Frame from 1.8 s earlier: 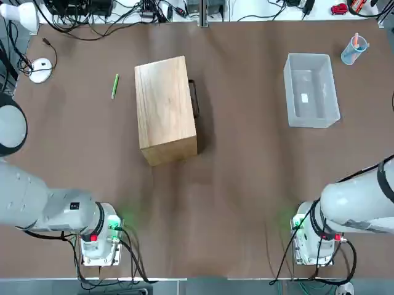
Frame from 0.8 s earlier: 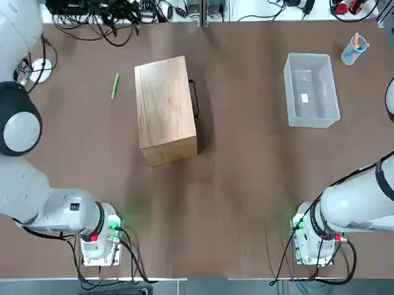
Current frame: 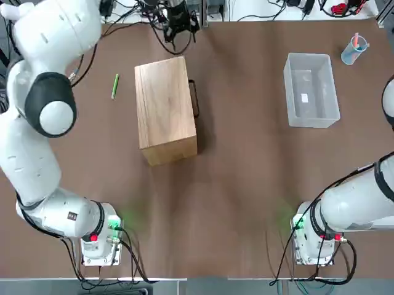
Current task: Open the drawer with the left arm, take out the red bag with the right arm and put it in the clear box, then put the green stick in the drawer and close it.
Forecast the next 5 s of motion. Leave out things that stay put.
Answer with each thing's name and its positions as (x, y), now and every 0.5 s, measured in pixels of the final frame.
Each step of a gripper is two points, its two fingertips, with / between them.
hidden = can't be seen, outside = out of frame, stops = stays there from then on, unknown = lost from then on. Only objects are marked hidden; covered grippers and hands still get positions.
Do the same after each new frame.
wooden drawer with black handle: (172, 105) (172, 105) (172, 105) (172, 105) (172, 105) (172, 105) (175, 105) (180, 104) (185, 103) (190, 103) (193, 102)
small red bag: hidden hidden hidden hidden hidden hidden hidden (190, 101) (195, 100) (200, 100) (202, 100)
left gripper: (174, 49)/(195, 42) (195, 68)/(215, 64) (195, 80)/(214, 76) (195, 91)/(212, 89) (195, 99)/(212, 97) (196, 101)/(212, 100) (199, 102)/(216, 100) (204, 101)/(221, 99) (210, 100)/(226, 98) (215, 99)/(231, 97) (217, 99)/(234, 97)
right gripper: (320, 10)/(319, 0) (317, 7)/(316, 0) (319, 15)/(318, 4) (321, 22)/(320, 9) (322, 27)/(320, 11) (319, 28)/(317, 12) stops

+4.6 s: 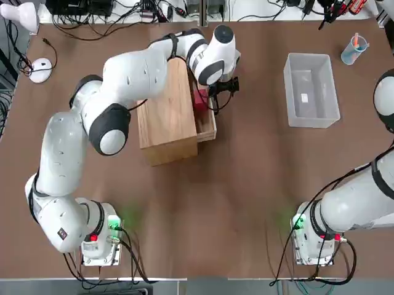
wooden drawer with black handle: (191, 103) (193, 102) (194, 102) (194, 102) (194, 102) (194, 102) (194, 102) (196, 101) (199, 101) stops
small red bag: (201, 100) (203, 100) (204, 100) (204, 100) (204, 100) (204, 100) (204, 100) (205, 99) (207, 99) stops
left gripper: (215, 99)/(231, 97) (218, 99)/(234, 97) (219, 99)/(235, 96) (219, 98)/(235, 96) (218, 98)/(235, 96) (218, 97)/(235, 96) (218, 97)/(235, 95) (220, 98)/(232, 95) (222, 99)/(231, 95) (224, 97)/(236, 93) (203, 74)/(218, 71)
right gripper: (319, 29)/(317, 14) (319, 29)/(317, 14) (319, 29)/(317, 14) (319, 29)/(317, 14) (319, 29)/(317, 14) (319, 29)/(317, 14) (319, 29)/(317, 14) (319, 29)/(317, 14) (319, 29)/(317, 14) (319, 29)/(317, 14) (303, 28)/(301, 11)

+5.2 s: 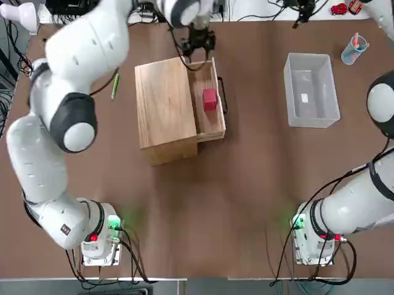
small red bag: (210, 99) (210, 99) (210, 99) (210, 99) (210, 99) (210, 100) (209, 97) (219, 78) (261, 48) (304, 49) (312, 74)
green stick: (115, 86) (115, 86) (115, 86) (115, 86) (115, 86) (115, 86) (115, 86) (115, 86) (111, 76) (118, 58) (147, 50)
left gripper: (190, 62)/(207, 59) (147, 40)/(168, 36) (99, 26)/(121, 22) (64, 21)/(85, 17) (86, 43)/(104, 41) (98, 65)/(113, 64) (105, 77)/(118, 77) (111, 83)/(119, 83) (110, 73)/(113, 73) (117, 55)/(120, 55) (145, 47)/(148, 46)
right gripper: (294, 28)/(290, 10) (252, 50)/(247, 31) (224, 75)/(219, 55) (213, 97)/(209, 78) (210, 108)/(208, 90) (209, 110)/(207, 94) (209, 104)/(208, 91) (220, 85)/(217, 71) (265, 55)/(258, 41) (310, 53)/(299, 42) (318, 75)/(307, 69)

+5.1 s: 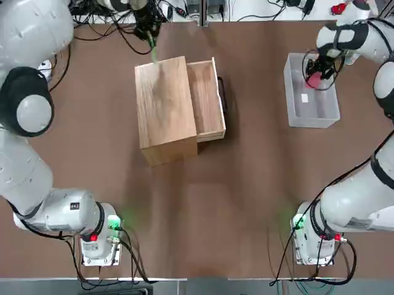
wooden drawer with black handle: (200, 101) (200, 101) (200, 101) (200, 101) (200, 101) (200, 101) (200, 101) (196, 102) (183, 103) (172, 105) (172, 105)
small red bag: (314, 79) (311, 84) (306, 87) (306, 87) (306, 87) (306, 87) (306, 87) (306, 87) hidden hidden hidden
green stick: (153, 48) (184, 66) (197, 93) (205, 102) (212, 100) (212, 100) (212, 100) (208, 100) (195, 102) hidden hidden
left gripper: (150, 45)/(154, 44) (182, 63)/(185, 63) (193, 86)/(201, 85) (184, 78)/(200, 75) (156, 50)/(176, 46) (117, 30)/(140, 26) (85, 28)/(106, 25) (70, 25)/(91, 22) (62, 22)/(83, 18) stops
right gripper: (320, 80)/(308, 74) (318, 85)/(306, 79) (317, 71)/(301, 64) (299, 58)/(285, 50) (269, 70)/(260, 60) (244, 87)/(242, 77) (227, 97)/(226, 88) (220, 102)/(218, 92) (208, 105)/(206, 95) (198, 107)/(196, 97) (198, 107)/(196, 97)

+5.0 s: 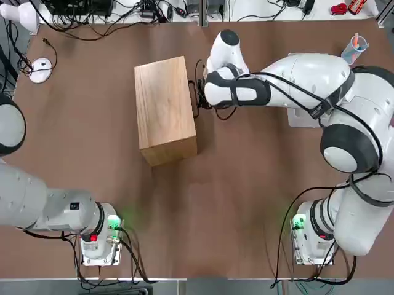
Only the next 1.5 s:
right gripper: (198, 107)/(196, 97) (235, 74)/(233, 61) (302, 44)/(297, 39) (333, 17)/(330, 10)

